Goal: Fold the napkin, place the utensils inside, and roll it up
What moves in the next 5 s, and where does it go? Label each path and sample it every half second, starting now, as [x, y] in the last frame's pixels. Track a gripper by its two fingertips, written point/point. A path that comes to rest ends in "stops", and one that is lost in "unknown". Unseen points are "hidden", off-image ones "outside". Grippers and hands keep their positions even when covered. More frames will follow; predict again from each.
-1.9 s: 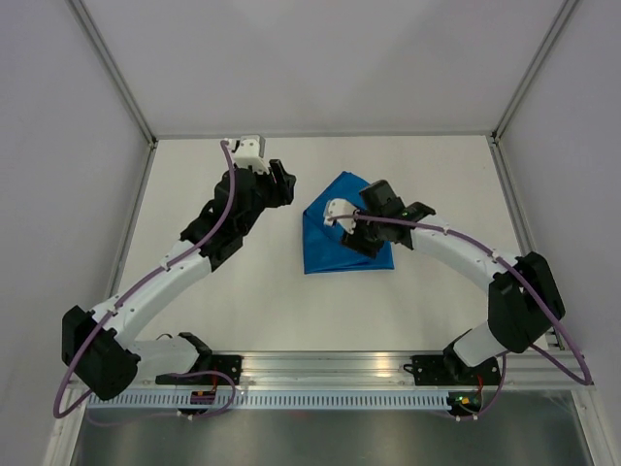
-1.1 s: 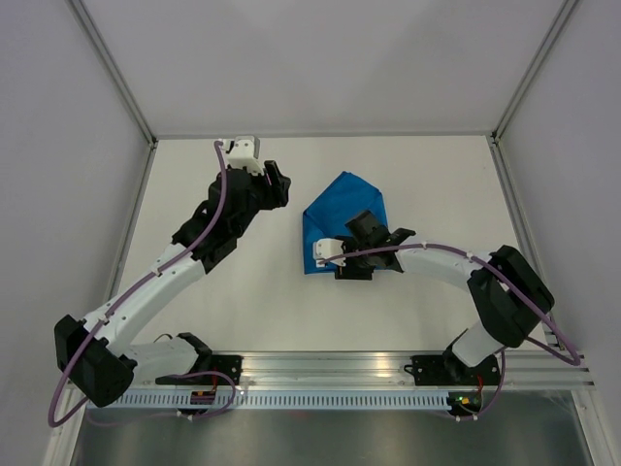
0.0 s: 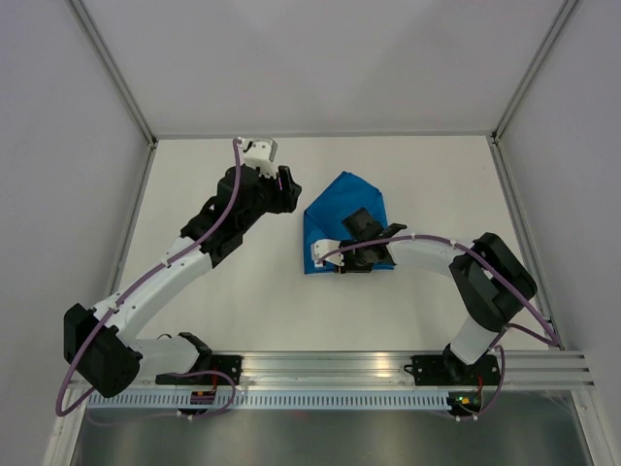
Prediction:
blue cloth napkin: [346, 228] [347, 227] [348, 225] [349, 225] [350, 226] [357, 233] [363, 238] [368, 243] [366, 239] [362, 239] [361, 234]
robot's left gripper: [280, 184]/[300, 187] [287, 180]/[305, 187] [311, 197]/[328, 213] [320, 211]/[334, 226] [335, 246]/[345, 263] [345, 259]/[353, 279] [355, 263]/[361, 282] [364, 277]/[365, 280] [367, 278]/[367, 278] [362, 274]/[362, 274] [364, 270]/[364, 270]
robot's right gripper: [352, 268]/[351, 260] [351, 262]/[351, 259] [351, 261]/[351, 258] [353, 261]/[353, 259] [354, 262]/[354, 260] [360, 271]/[360, 269] [365, 278]/[365, 276] [367, 279]/[367, 278] [370, 279]/[371, 275] [376, 257]/[377, 250] [384, 251]/[389, 239]

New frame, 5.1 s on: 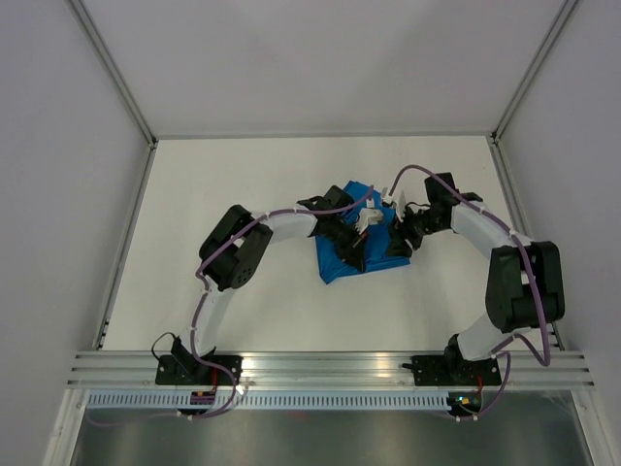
blue cloth napkin: [361, 234] [361, 232] [360, 232] [360, 230] [361, 228] [367, 231] [373, 236] stops
robot's left gripper: [364, 270]/[364, 270] [364, 270]/[364, 270] [365, 270]/[365, 270] [362, 268]/[363, 268] [358, 255]/[363, 257] [327, 209]/[337, 212] [324, 216]/[337, 225] [361, 267]/[366, 284] [367, 266]/[371, 283] [374, 272]/[375, 277] [378, 275]/[378, 275]
robot's right gripper: [385, 253]/[389, 241] [375, 270]/[379, 251] [369, 272]/[371, 254] [367, 268]/[367, 263] [367, 267]/[366, 263] [369, 266]/[369, 264] [375, 273]/[374, 272] [376, 274]/[376, 273] [377, 274]/[377, 273] [378, 274]/[378, 273] [381, 274]/[382, 272]

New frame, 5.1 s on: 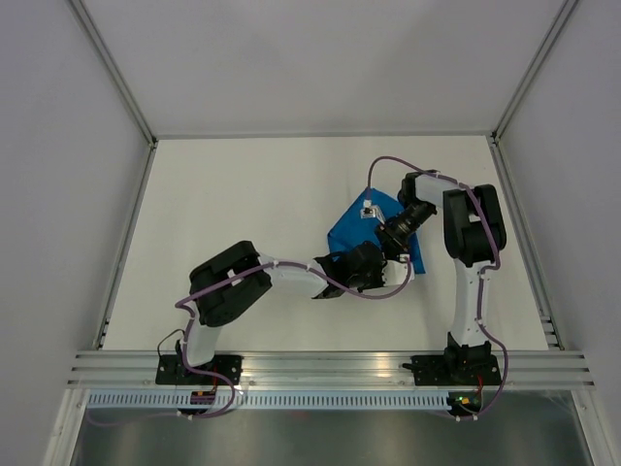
robot's left gripper: [379, 274]/[379, 274] [378, 272]/[378, 272] [376, 270]/[376, 270] [374, 275]/[374, 275] [370, 275]/[371, 275] [353, 246]/[359, 250] [319, 229]/[330, 234] [363, 270]/[370, 285] [371, 269]/[375, 283] [374, 273]/[375, 275] [378, 272]/[378, 274]
robot's right gripper: [382, 272]/[383, 268] [393, 232]/[399, 225] [400, 257]/[407, 242] [378, 281]/[380, 262] [374, 277]/[374, 272] [374, 274]/[374, 270] [376, 273]/[375, 270] [376, 273]/[376, 272] [378, 274]/[378, 273] [379, 274]/[379, 273] [382, 268]/[384, 264]

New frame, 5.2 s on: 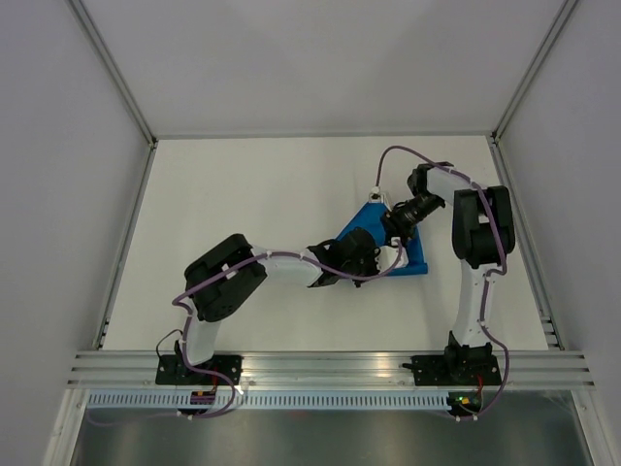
robot's left gripper: [378, 273]/[378, 274] [376, 272]/[376, 273] [375, 278]/[375, 278] [373, 282]/[374, 282] [370, 279]/[372, 282] [351, 264]/[357, 269] [326, 232]/[337, 238] [365, 272]/[372, 288] [374, 268]/[378, 283] [379, 278]/[379, 280] [381, 276]/[382, 278]
robot's right gripper: [384, 257]/[387, 252] [406, 244]/[414, 232] [385, 284]/[389, 263] [378, 285]/[379, 270] [376, 283]/[376, 277] [376, 279]/[376, 275] [378, 278]/[378, 276] [379, 279]/[379, 278] [381, 280]/[381, 279] [383, 280]/[383, 278] [393, 253]/[397, 245]

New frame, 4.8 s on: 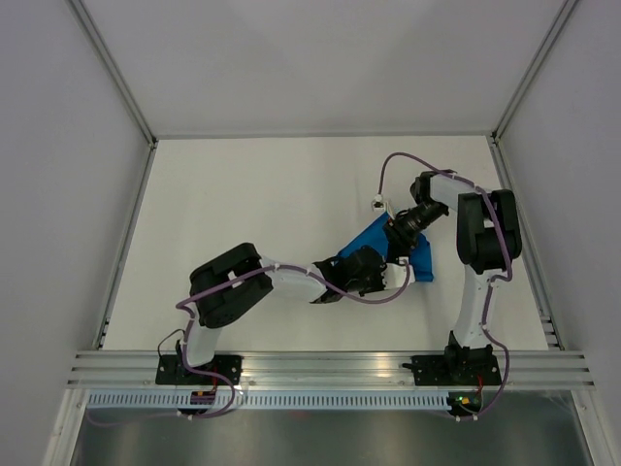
blue cloth napkin: [385, 252] [383, 250] [380, 251] [377, 253] [374, 255] [370, 254] [371, 252] [373, 252] [376, 256] [382, 262] [383, 263]
robot's left gripper: [381, 277]/[382, 279] [380, 273]/[381, 275] [379, 272]/[380, 273] [376, 276]/[377, 277] [372, 277]/[373, 278] [365, 273]/[370, 275] [354, 260]/[361, 262] [321, 226]/[331, 228] [343, 245]/[354, 256] [374, 279]/[379, 294] [375, 279]/[379, 291]
robot's right gripper: [387, 266]/[390, 259] [416, 239]/[424, 228] [400, 277]/[407, 257] [381, 286]/[383, 265] [377, 278]/[377, 269] [373, 276]/[373, 269] [373, 274]/[373, 268] [374, 272]/[373, 267] [377, 281]/[377, 278] [381, 286]/[381, 284] [382, 285]/[381, 283]

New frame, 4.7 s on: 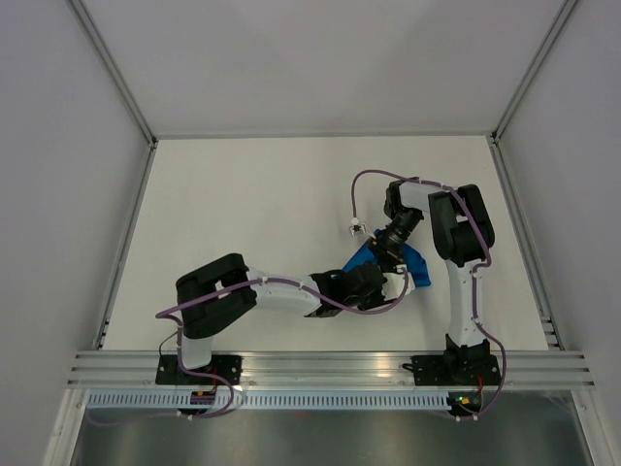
blue cloth napkin: [382, 263] [383, 263] [384, 262] [380, 259] [379, 258] [374, 266] [373, 268] [369, 267] [370, 267] stops
robot's left gripper: [375, 280]/[380, 295] [377, 282]/[378, 286] [378, 281]/[379, 284] [375, 274]/[377, 276] [374, 273]/[375, 274] [370, 281]/[371, 282] [367, 283]/[368, 283] [358, 265]/[364, 268] [322, 234]/[330, 237] [338, 248]/[348, 257] [369, 273]/[374, 287]
robot's right gripper: [381, 285]/[381, 283] [382, 284]/[382, 282] [383, 263]/[383, 257] [410, 228]/[416, 216] [394, 280]/[400, 257] [384, 289]/[387, 266] [382, 283]/[383, 273] [379, 281]/[379, 274] [381, 277]/[381, 272] [382, 276]/[381, 272] [385, 281]/[384, 278]

